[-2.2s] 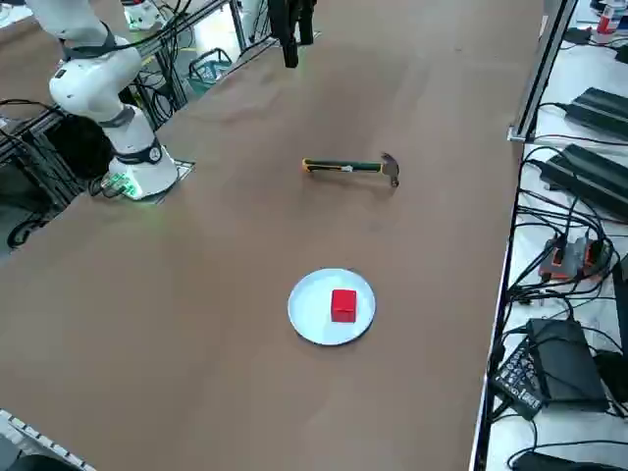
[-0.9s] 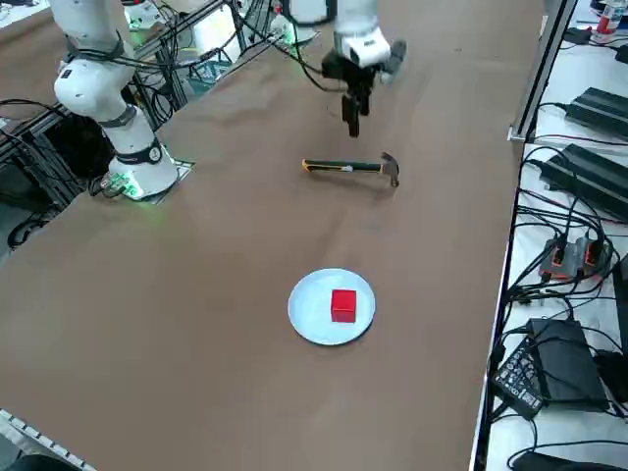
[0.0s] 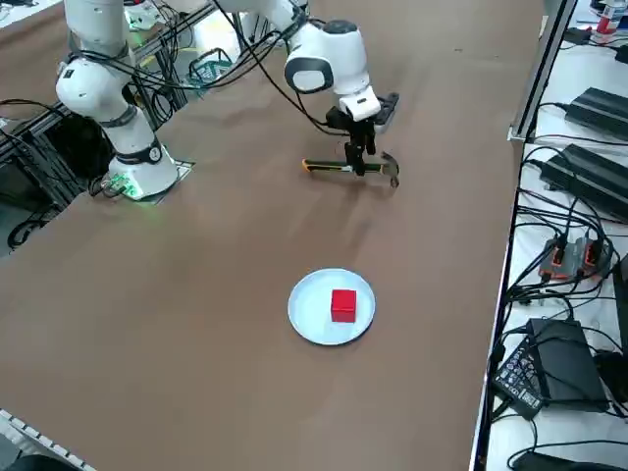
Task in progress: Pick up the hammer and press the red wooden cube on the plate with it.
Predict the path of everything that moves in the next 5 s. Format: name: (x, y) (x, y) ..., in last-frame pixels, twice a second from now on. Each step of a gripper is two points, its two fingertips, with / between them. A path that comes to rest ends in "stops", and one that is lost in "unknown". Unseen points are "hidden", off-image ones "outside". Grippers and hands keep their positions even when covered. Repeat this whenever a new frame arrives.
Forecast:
black and yellow claw hammer: (357, 168) (357, 168) (357, 168) (357, 168) (344, 178) (331, 189) (318, 213) (305, 243) (306, 247) (312, 243) (310, 255)
gripper: (368, 176)/(379, 155) (370, 178)/(381, 159) (373, 179)/(382, 165) (376, 177)/(380, 171) (376, 181)/(379, 176) (356, 198)/(359, 193) (320, 245)/(325, 239) (320, 265)/(325, 259) (323, 278)/(328, 271) (334, 261)/(339, 254) (324, 275)/(329, 268)

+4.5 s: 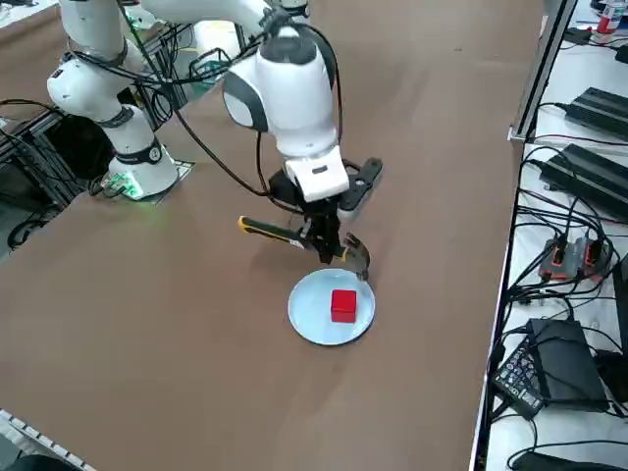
black and yellow claw hammer: (312, 243) (310, 255) (308, 260) (305, 248) (311, 240) (316, 231) (327, 212) (344, 184) (361, 155) (358, 163) (355, 171)
gripper: (334, 261)/(339, 254) (324, 275)/(329, 268) (328, 279)/(333, 272) (328, 266)/(332, 258) (319, 277)/(323, 270) (329, 272)/(333, 265) (359, 195)/(362, 188) (382, 155)/(385, 150) (379, 165)/(381, 161) (377, 174)/(379, 169) (374, 179)/(376, 175)

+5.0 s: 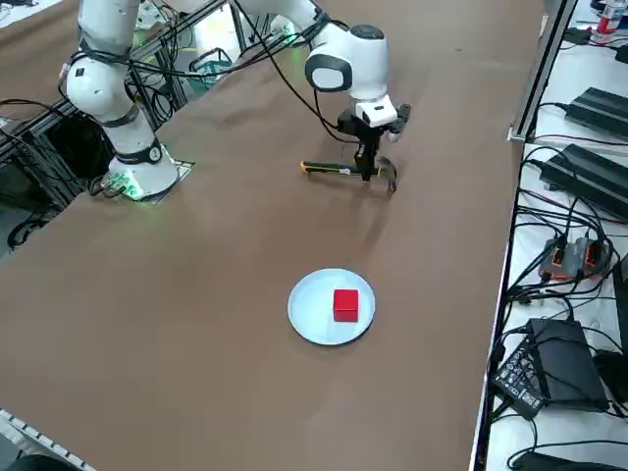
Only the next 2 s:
gripper: (374, 179)/(376, 175) (373, 182)/(378, 171) (376, 171)/(387, 150) (370, 130)/(381, 108) (354, 102)/(365, 77)

